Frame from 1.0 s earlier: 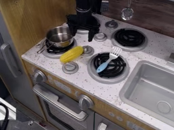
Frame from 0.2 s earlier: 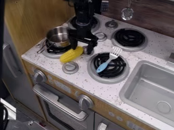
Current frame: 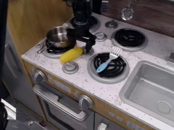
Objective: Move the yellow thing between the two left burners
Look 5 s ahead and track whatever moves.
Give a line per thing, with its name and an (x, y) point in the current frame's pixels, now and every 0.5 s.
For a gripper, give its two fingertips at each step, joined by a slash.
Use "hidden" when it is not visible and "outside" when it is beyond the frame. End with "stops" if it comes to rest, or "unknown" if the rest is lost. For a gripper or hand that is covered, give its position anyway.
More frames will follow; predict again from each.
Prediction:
yellow toy corn cob: (71, 55) (69, 56) (68, 57) (67, 57) (67, 57) (68, 55) (77, 49) (85, 43) (91, 42) (91, 39) (88, 38)
black robot gripper: (73, 48)/(87, 53) (69, 49)/(83, 54) (72, 45)/(86, 50) (68, 49)/(82, 53) (64, 52)/(78, 57) (63, 53)/(76, 58) (73, 46)/(84, 51) (81, 41)/(92, 45) (86, 41)/(97, 45) (87, 39)/(98, 43) (82, 37)/(95, 40)

